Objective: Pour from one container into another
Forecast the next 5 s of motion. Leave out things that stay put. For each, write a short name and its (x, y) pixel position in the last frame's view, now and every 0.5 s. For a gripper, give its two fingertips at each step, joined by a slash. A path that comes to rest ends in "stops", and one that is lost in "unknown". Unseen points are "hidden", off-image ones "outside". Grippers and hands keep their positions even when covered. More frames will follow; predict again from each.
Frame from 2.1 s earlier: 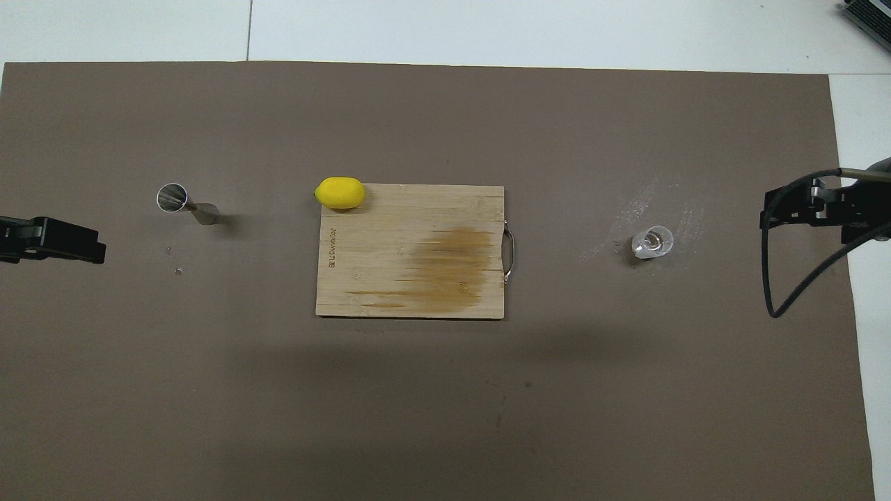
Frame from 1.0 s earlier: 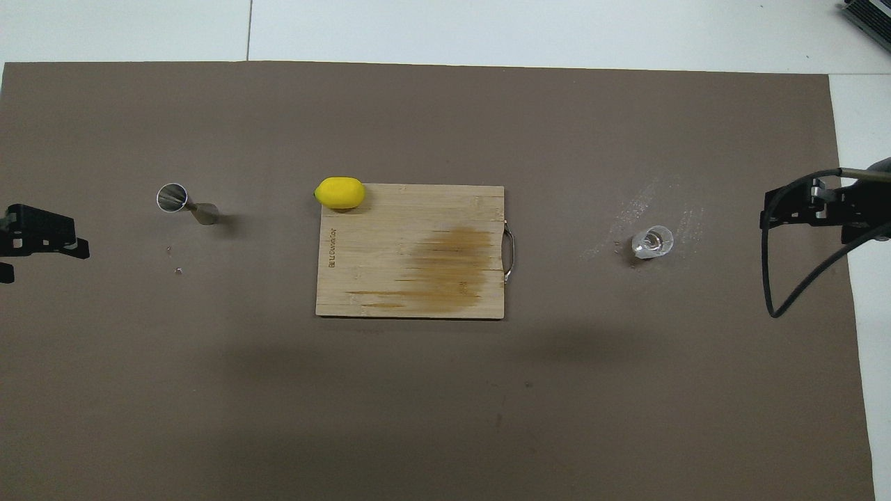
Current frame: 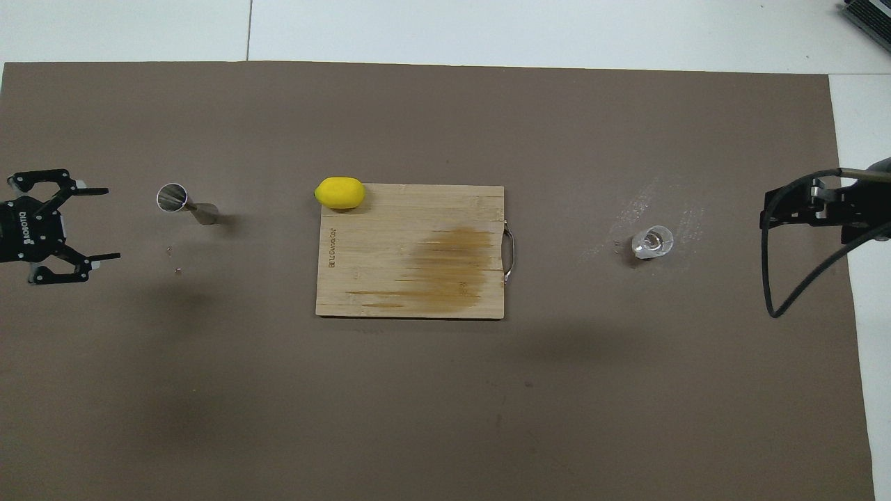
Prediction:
robot's left gripper: (103, 192)/(115, 251) (95, 200)/(134, 240) (116, 212)/(156, 244) (146, 207)/(188, 235) (149, 203)/(192, 230) (143, 192)/(188, 215) (144, 185)/(188, 207) (154, 184)/(194, 203) (152, 184)/(189, 201) (155, 184)/(188, 200) (162, 185)/(187, 197)

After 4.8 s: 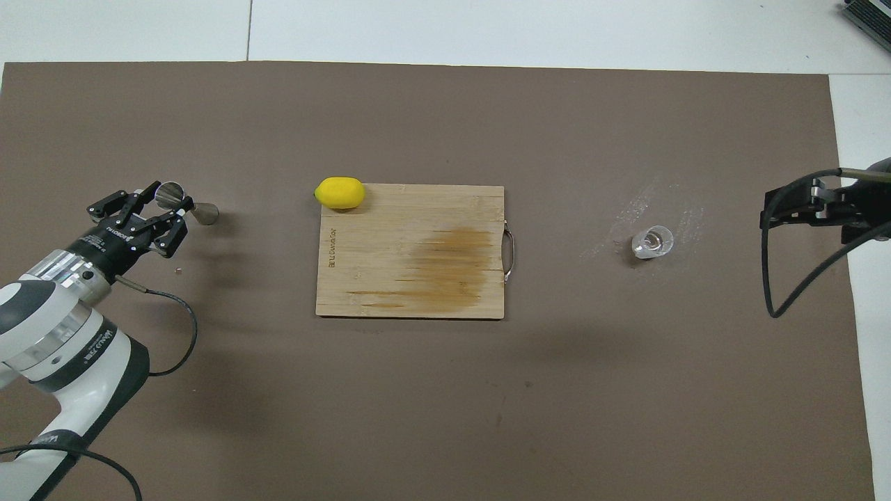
metal jigger: (185, 203) (186, 202) (193, 187) (234, 169) (305, 157) (371, 176) (421, 187) (449, 196) (462, 204) (469, 210) (470, 215)
robot's left gripper: (158, 184)/(188, 198) (162, 184)/(187, 196) (164, 170)/(190, 183) (212, 146)/(238, 163) (287, 132)/(311, 153) (363, 155)/(386, 178) (416, 163)/(438, 185) (444, 176)/(465, 198) (464, 184)/(484, 205) (462, 187)/(482, 208) (464, 193)/(485, 214)
robot's right gripper: (845, 234)/(767, 220) (845, 234)/(767, 220) (844, 237)/(767, 224) (843, 244)/(765, 230) (812, 248)/(750, 207) (768, 224)/(735, 167) (749, 233)/(731, 179) (711, 241)/(700, 192) (702, 257)/(693, 210) (679, 260)/(672, 213) (667, 260)/(659, 213)

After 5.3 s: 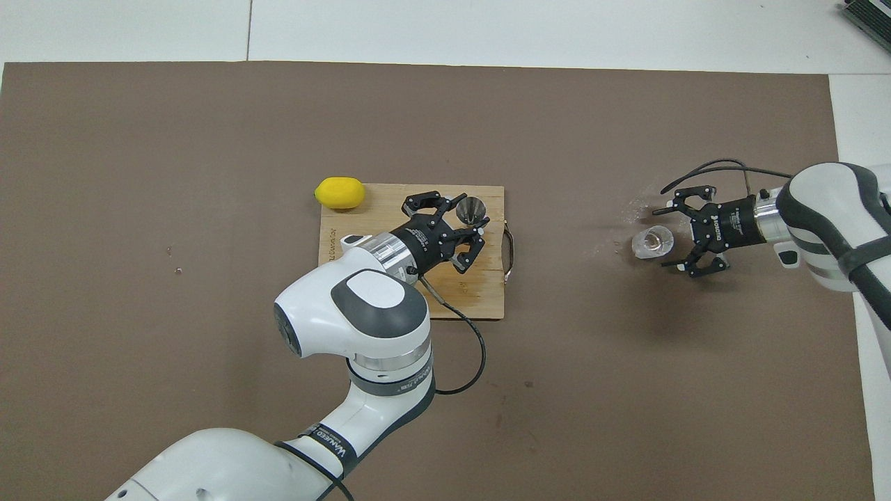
small clear glass: (651, 244) (651, 244) (651, 244) (651, 244) (652, 242) (648, 229) (598, 199) (532, 187) (493, 203) hidden hidden
robot's left gripper: (465, 196)/(485, 216) (464, 195)/(486, 218) (453, 195)/(490, 232) (458, 198)/(499, 238) (403, 136)/(446, 180) (376, 92)/(406, 150) (346, 104)/(348, 166) (279, 109)/(259, 163) (219, 126)/(174, 157) (175, 178)/(111, 187) (116, 228)/(40, 236)
robot's right gripper: (663, 261)/(655, 215) (660, 266)/(650, 220) (655, 269)/(645, 223) (654, 270)/(644, 224) (648, 264)/(640, 229) (644, 244)/(639, 219) (589, 213)/(588, 185) (530, 207)/(531, 178) (501, 218)/(498, 189) (506, 221)/(500, 193) (512, 223)/(503, 195)

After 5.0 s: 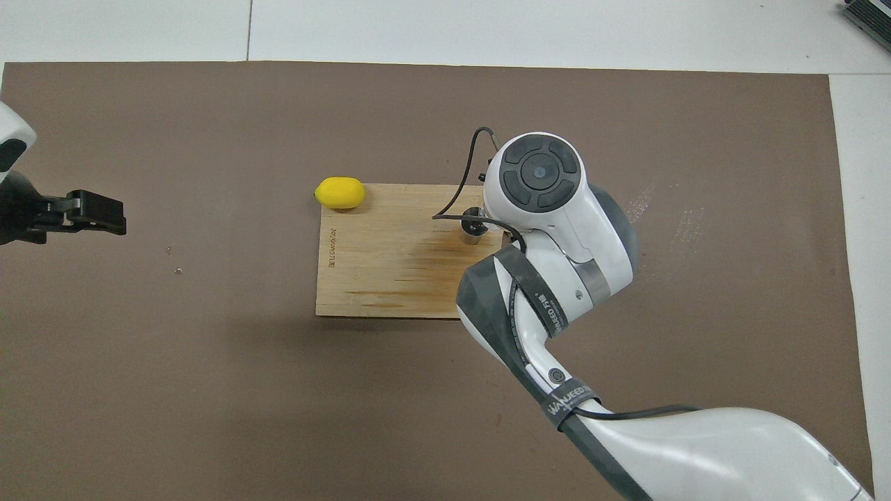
small clear glass: hidden hidden hidden hidden hidden hidden (515, 201) (578, 192) (630, 213) (667, 241) (664, 244)
robot's left gripper: (117, 227)/(41, 236) (97, 246)/(20, 253) (103, 250)/(24, 255) (121, 271)/(42, 274) (120, 270)/(42, 274) (122, 274)/(43, 276) (116, 275)/(36, 279) stops
robot's right gripper: (512, 223)/(503, 195) (516, 221)/(506, 194) (515, 220)/(504, 193) (518, 218)/(505, 192) (516, 218)/(504, 191) (509, 222)/(499, 194) (528, 214)/(518, 185) (577, 205)/(570, 177) (638, 234)/(632, 207) (658, 253)/(653, 228) (661, 265)/(652, 223)

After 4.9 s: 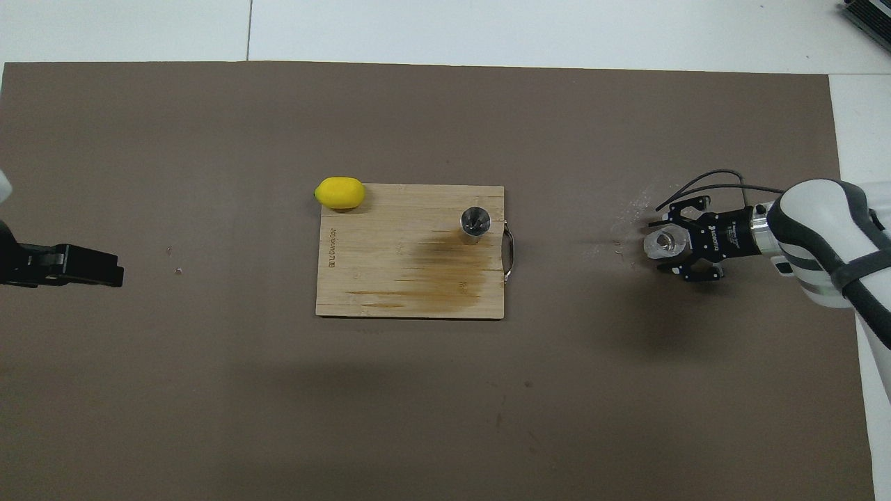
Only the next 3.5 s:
robot's right gripper: (659, 263)/(651, 226) (685, 256)/(675, 208) (722, 257)/(688, 219) (689, 242)/(637, 225) (785, 214)/(717, 191) (853, 213)/(774, 193) (843, 237)/(764, 219) (832, 236)/(755, 221)

